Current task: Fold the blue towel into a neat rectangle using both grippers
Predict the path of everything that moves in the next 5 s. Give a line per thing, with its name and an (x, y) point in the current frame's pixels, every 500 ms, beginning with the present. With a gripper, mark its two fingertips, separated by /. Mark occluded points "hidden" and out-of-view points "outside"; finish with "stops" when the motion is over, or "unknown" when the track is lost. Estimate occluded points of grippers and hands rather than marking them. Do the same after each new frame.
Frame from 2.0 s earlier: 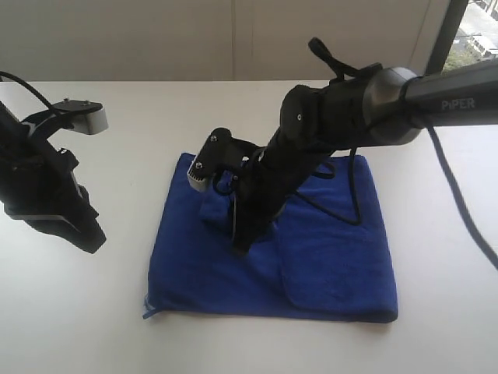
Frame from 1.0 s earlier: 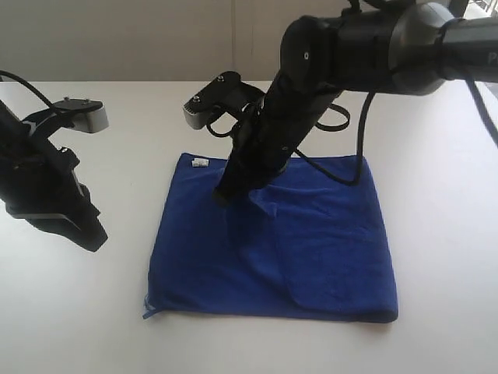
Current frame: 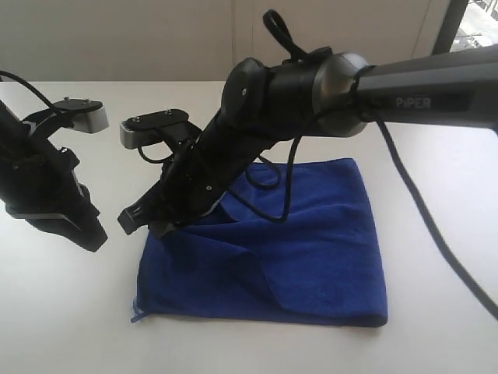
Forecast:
robot's left gripper: (93, 242)/(95, 243) (93, 242)/(95, 243) (93, 242)/(95, 243) (93, 242)/(95, 243) (93, 242)/(95, 243) (93, 242)/(95, 243) (93, 242)/(95, 243) (93, 242)/(95, 243) (97, 240)/(99, 241) (95, 239)/(97, 240) (60, 234)/(62, 235)
robot's right gripper: (152, 230)/(153, 230) (152, 221)/(174, 195) (186, 231)/(202, 201) (220, 224)/(227, 191) (182, 294)/(182, 258) (185, 271)/(186, 251) (154, 277)/(155, 276) (145, 314)/(153, 288) (153, 291)/(161, 251) (175, 290)/(179, 281) (186, 306)/(186, 303)

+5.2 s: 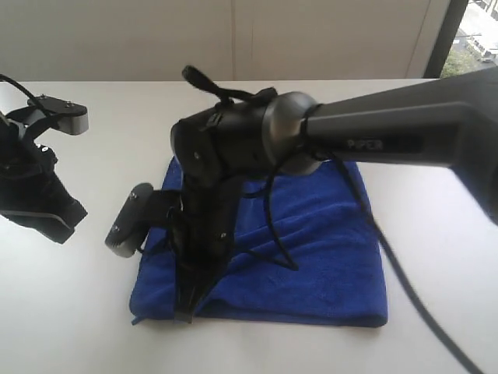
robot's left gripper: (60, 233)/(62, 234) (105, 217)/(107, 218) (189, 194)/(190, 194) (224, 222)/(227, 228) (217, 206)/(223, 229) (213, 207)/(213, 245) (209, 215)/(211, 238) (185, 206)/(192, 254) (206, 188)/(216, 235) (211, 204)/(215, 216) (176, 192)/(178, 195)
robot's right gripper: (194, 288)/(194, 288) (289, 271)/(289, 271) (316, 283)/(316, 283) (327, 300)/(327, 300) stops

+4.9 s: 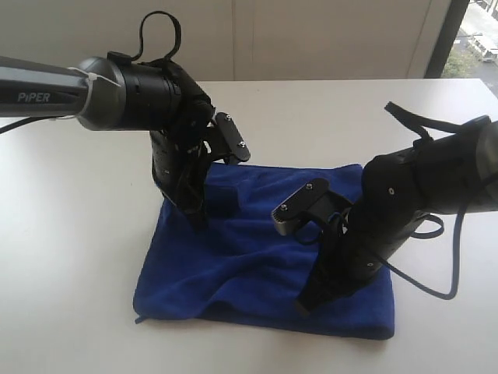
blue towel: (266, 251) (265, 252) (265, 252) (265, 252) (265, 252) (265, 252) (264, 250) (264, 251) (268, 257) (279, 270) (279, 270)
robot's left gripper: (180, 194)/(182, 197) (169, 189)/(182, 213) (206, 189)/(219, 218) (214, 205)/(214, 237) (212, 204)/(204, 236) (211, 201)/(211, 204) (175, 168)/(177, 171) (168, 161)/(189, 183) (150, 111)/(178, 135) (170, 240)/(172, 241) (187, 299)/(188, 301)
robot's right gripper: (326, 303)/(326, 303) (326, 303)/(326, 303) (326, 303)/(326, 303) (326, 304)/(326, 303) (326, 304)/(326, 303) (326, 304)/(326, 303) (326, 303)/(326, 303) (325, 304)/(325, 304) (325, 304)/(326, 304) (342, 313)/(342, 313) (354, 192)/(355, 192)

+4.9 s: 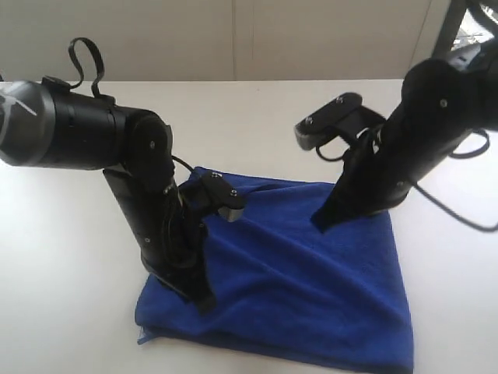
blue towel: (279, 270) (279, 270) (279, 270) (289, 264) (289, 262) (290, 259) (296, 259) (296, 259) (296, 265) (296, 271) (318, 286)
robot's left gripper: (191, 296)/(193, 298) (180, 307)/(181, 309) (178, 309)/(180, 312) (176, 311)/(178, 314) (173, 319)/(175, 322) (165, 331)/(167, 333) (195, 245)/(198, 247) (169, 217)/(172, 219) (201, 225)/(204, 226) (217, 252)/(219, 253) (215, 258)/(217, 260)
robot's right gripper: (345, 214)/(345, 214) (362, 204)/(363, 204) (351, 201)/(352, 201) (362, 197)/(362, 197) (361, 197)/(362, 196) (371, 193)/(371, 193) (369, 168)/(369, 168) (299, 272)/(299, 271) (308, 313)/(308, 313) (306, 333)/(306, 333) (338, 362)/(338, 362)

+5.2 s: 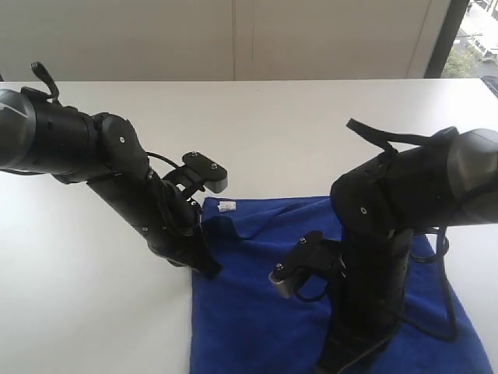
robot's left gripper: (206, 266)/(208, 268) (208, 222)/(214, 247) (231, 206)/(235, 245) (231, 209)/(235, 240) (233, 222)/(233, 226) (223, 198)/(225, 201) (223, 192)/(225, 195) (210, 189)/(212, 191) (194, 179)/(226, 200) (217, 211)/(222, 215) (241, 307)/(243, 310)
robot's right gripper: (365, 365)/(365, 365) (362, 340)/(362, 340) (345, 325)/(345, 325) (344, 324)/(344, 324) (343, 324)/(343, 324) (344, 325)/(344, 325) (351, 340)/(352, 339) (350, 340)/(350, 340) (345, 334)/(345, 334) (350, 192)/(350, 192) (372, 207)/(372, 207)

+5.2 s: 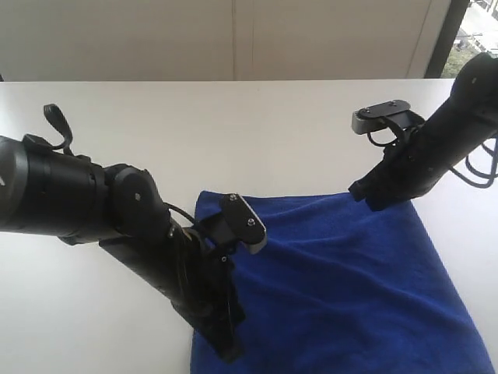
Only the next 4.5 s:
blue towel: (329, 292) (329, 292) (328, 292) (324, 295) (297, 293) (240, 282) (202, 275) (202, 275) (202, 275) (175, 273)
robot's left gripper: (239, 319)/(241, 321) (228, 340)/(229, 343) (222, 345)/(224, 348) (221, 352)/(223, 355) (187, 354)/(189, 357) (97, 268)/(99, 270) (100, 242)/(102, 244) (75, 274)/(77, 276) (104, 255)/(106, 256) (77, 284)/(79, 286)
robot's right gripper: (369, 207)/(369, 207) (366, 212)/(366, 212) (369, 210)/(369, 210) (371, 206)/(371, 206) (368, 184)/(368, 184) (357, 179)/(357, 179) (303, 202)/(303, 202) (294, 212)/(294, 212) (293, 203)/(293, 203) (293, 205)/(293, 205)

